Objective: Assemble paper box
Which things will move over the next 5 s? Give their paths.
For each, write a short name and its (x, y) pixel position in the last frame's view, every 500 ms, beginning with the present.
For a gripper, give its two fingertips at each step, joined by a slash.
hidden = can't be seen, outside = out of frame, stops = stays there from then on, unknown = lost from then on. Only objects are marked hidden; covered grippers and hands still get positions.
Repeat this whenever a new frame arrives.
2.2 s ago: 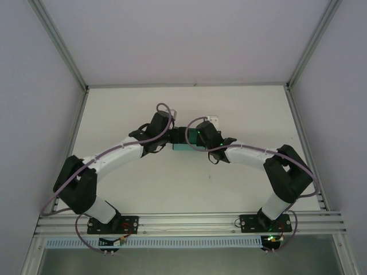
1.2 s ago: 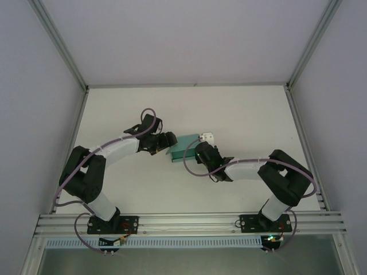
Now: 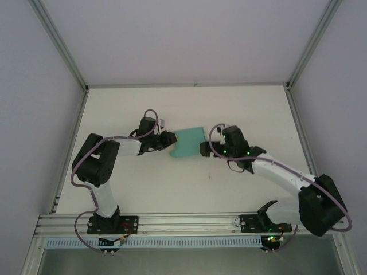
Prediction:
teal paper box: (189, 143) (190, 142) (189, 140) (189, 132) (204, 126) (213, 131) (215, 132) (215, 132) (207, 142) (200, 152) (198, 154)
robot's left gripper: (175, 139)/(177, 137) (174, 138)/(176, 137) (174, 138)/(176, 137) (172, 135)/(180, 131) (176, 112)/(192, 124) (192, 125)/(201, 144) (198, 127)/(203, 139) (201, 131)/(204, 139) (192, 142)/(194, 150) (187, 151)/(188, 159) (187, 150)/(188, 158)
robot's right gripper: (204, 145)/(222, 144) (199, 131)/(213, 135) (194, 137)/(202, 142) (194, 128)/(199, 131) (208, 122)/(213, 127) (222, 125)/(226, 133) (221, 127)/(224, 134) (220, 124)/(226, 135) (232, 114)/(249, 120) (216, 133)/(227, 124) (215, 143)/(220, 139)

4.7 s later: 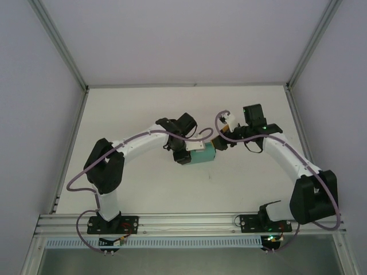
teal paper box: (198, 154) (198, 154) (197, 153) (194, 151) (192, 150) (191, 150) (191, 150) (190, 150) (190, 150) stops
robot's left gripper: (187, 151)/(188, 158) (187, 150)/(188, 158) (187, 150)/(188, 157) (186, 148)/(187, 155) (183, 143)/(186, 154) (168, 130)/(181, 146) (170, 140)/(175, 143) (172, 140)/(173, 142) (174, 143)/(174, 143) (175, 143)/(175, 143) (172, 145)/(173, 145)
robot's right gripper: (213, 140)/(222, 131) (217, 143)/(218, 142) (215, 140)/(215, 140) (213, 138)/(213, 138) (207, 138)/(207, 138) (208, 138)/(208, 138) (207, 139)/(207, 139) (206, 139)/(207, 139) (205, 139)/(206, 139) (207, 141)/(207, 141) (207, 143)/(207, 143)

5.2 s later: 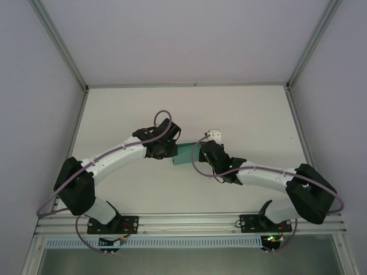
robot's left gripper: (170, 149)/(173, 149) (170, 151)/(173, 151) (171, 147)/(176, 147) (172, 141)/(175, 141) (172, 141)/(174, 141) (175, 142)/(175, 142) (175, 144)/(175, 144) (174, 145)/(174, 145) (173, 145)/(173, 145) (175, 144)/(176, 145) (167, 146)/(183, 149)
robot's right gripper: (207, 143)/(207, 143) (207, 143)/(207, 143) (208, 143)/(208, 143) (208, 143)/(208, 143) (207, 143)/(208, 143) (207, 143)/(208, 143) (208, 143)/(208, 143) (206, 144)/(212, 144) (205, 130)/(222, 130) (205, 136)/(216, 137) (206, 137)/(214, 138)

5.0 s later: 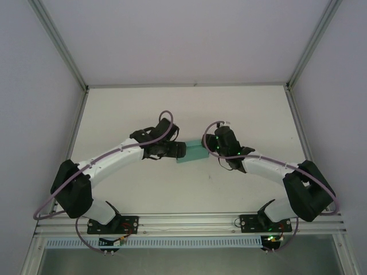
robot's left gripper: (167, 146)/(183, 149) (168, 141)/(183, 140) (177, 145)/(179, 144) (179, 142)/(180, 142) (172, 138)/(186, 138) (146, 125)/(167, 124) (125, 137)/(147, 135) (118, 140)/(140, 137) (115, 144)/(137, 140) (118, 140)/(140, 136) (105, 141)/(125, 135)
robot's right gripper: (206, 137)/(214, 138) (205, 138)/(211, 138) (206, 139)/(209, 139) (209, 138)/(211, 137) (200, 140)/(208, 138) (187, 140)/(198, 124) (188, 154)/(190, 136) (188, 146)/(188, 135) (193, 159)/(192, 145) (192, 165)/(199, 144) (240, 129)/(260, 129)

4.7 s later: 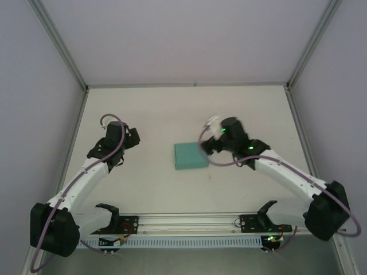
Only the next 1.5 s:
robot's right gripper: (205, 139)/(223, 125) (243, 132)/(263, 134) (243, 131)/(262, 133) (243, 129)/(261, 130)

